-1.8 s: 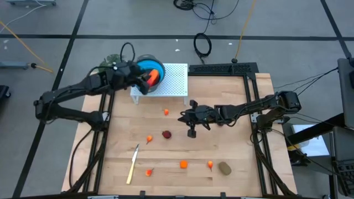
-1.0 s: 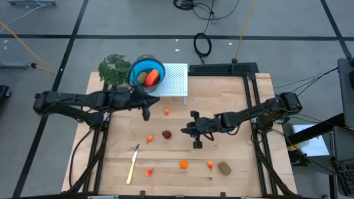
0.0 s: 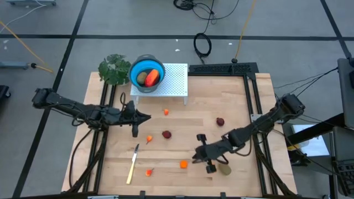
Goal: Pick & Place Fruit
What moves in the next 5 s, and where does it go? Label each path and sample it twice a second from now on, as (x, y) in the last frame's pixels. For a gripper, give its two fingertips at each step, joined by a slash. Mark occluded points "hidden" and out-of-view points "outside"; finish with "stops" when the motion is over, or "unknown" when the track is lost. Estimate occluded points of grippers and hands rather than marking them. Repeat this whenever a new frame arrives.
robot's right gripper: (193, 159)/(193, 159) (203, 167)/(203, 167) (216, 165)/(216, 165) (232, 172)/(232, 172) (229, 175)/(232, 172) (227, 178)/(232, 171) (226, 179)/(232, 171) (223, 179)/(231, 169) (223, 176)/(230, 166) stops

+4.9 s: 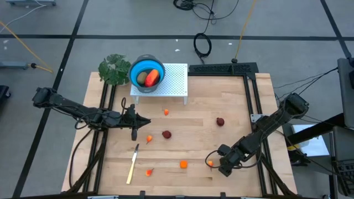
brown kiwi: hidden hidden hidden (210, 153) (201, 133) (198, 120) (197, 113) (197, 111) (193, 117) (188, 121) (186, 123)
robot's left gripper: (151, 121)/(151, 122) (151, 121)/(151, 122) (152, 118)/(152, 119) (152, 116)/(152, 116) (152, 116)/(152, 116) (152, 116)/(152, 116) (152, 115)/(152, 115) (152, 114)/(151, 115) (149, 108)/(149, 110) (164, 110)/(164, 119) (180, 115)/(180, 127)
robot's right gripper: (224, 173)/(232, 164) (225, 173)/(231, 165) (224, 174)/(227, 169) (207, 159)/(208, 154) (198, 139)/(197, 132) (194, 124)/(195, 114) (193, 114)/(194, 106) (193, 112)/(195, 103) (191, 121)/(190, 112) (184, 128)/(182, 120) (183, 129)/(181, 121)

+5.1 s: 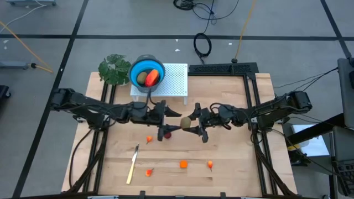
brown kiwi: (186, 123) (186, 123) (186, 123) (186, 119) (176, 101) (160, 82) (154, 79) (150, 75) (148, 71) (148, 70) hidden
robot's left gripper: (182, 116)/(182, 127) (189, 117)/(189, 128) (189, 120)/(188, 127) (189, 115)/(189, 122) (180, 91)/(181, 96) (159, 74)/(161, 74) (153, 73)/(155, 71) (153, 68)/(156, 72) (149, 66)/(153, 71) (150, 64)/(153, 70) (151, 62)/(155, 68)
robot's right gripper: (183, 129)/(181, 121) (183, 129)/(181, 121) (183, 129)/(181, 121) (183, 131)/(182, 122) (185, 134)/(185, 125) stops

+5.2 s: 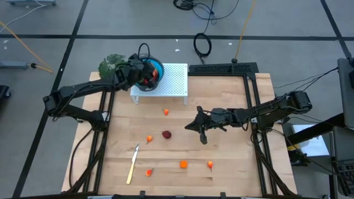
robot's left gripper: (151, 62)/(154, 67) (146, 61)/(150, 67) (147, 61)/(151, 67) (146, 61)/(151, 68) (148, 68)/(152, 74) (159, 97)/(159, 97) (163, 109)/(163, 109) (152, 111)/(152, 111) (141, 109)/(141, 109) (136, 107)/(136, 108) (136, 108)/(136, 108)
robot's right gripper: (185, 128)/(185, 128) (185, 128)/(185, 128) (185, 127)/(185, 127) (185, 127)/(185, 127) (184, 126)/(184, 126) (192, 127)/(192, 127) (206, 125)/(206, 125) (220, 125)/(220, 125) (223, 124)/(224, 123) (221, 122)/(225, 117) (216, 124)/(222, 118)

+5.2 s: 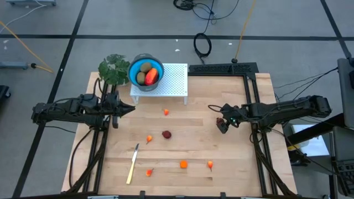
dark red pomegranate: (220, 122) (220, 122) (220, 123) (211, 128) (201, 117) (210, 111) (212, 113) (212, 115) (210, 113) (204, 105) (199, 109)
robot's left gripper: (136, 108)/(136, 108) (136, 108)/(136, 109) (136, 108)/(136, 109) (136, 108)/(136, 109) (136, 108)/(136, 109) (136, 108)/(136, 109) (136, 108)/(136, 109) (136, 108)/(136, 108) (136, 108)/(136, 108) (136, 108)/(136, 108) (144, 105)/(144, 106)
robot's right gripper: (217, 125)/(223, 118) (217, 124)/(223, 118) (217, 126)/(222, 120) (207, 131)/(210, 127) (201, 120)/(197, 117) (213, 113)/(206, 109) (212, 119)/(208, 110) (209, 119)/(210, 110) (208, 118)/(211, 110) (200, 108)/(201, 99) (196, 112)/(196, 107)

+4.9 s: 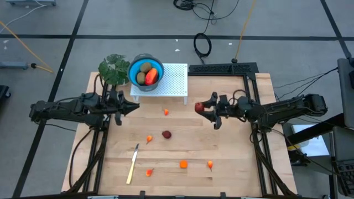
dark red pomegranate: (199, 108) (196, 112) (193, 117) (191, 119) (189, 120) (187, 122) (187, 122) (185, 121) stops
robot's left gripper: (140, 105)/(140, 106) (157, 107)/(157, 108) (170, 114)/(169, 115) (179, 116)/(179, 116) (179, 117)/(179, 118) (180, 114)/(179, 120) (185, 113)/(184, 125) (191, 114)/(189, 126) (191, 117)/(189, 126) (191, 117)/(189, 125) (187, 110)/(186, 118)
robot's right gripper: (197, 111)/(196, 105) (197, 118)/(196, 116) (193, 118)/(192, 118) (186, 123)/(185, 123) (185, 123)/(184, 122) (185, 123)/(184, 122) (185, 122)/(184, 122) (184, 121)/(182, 121) stops

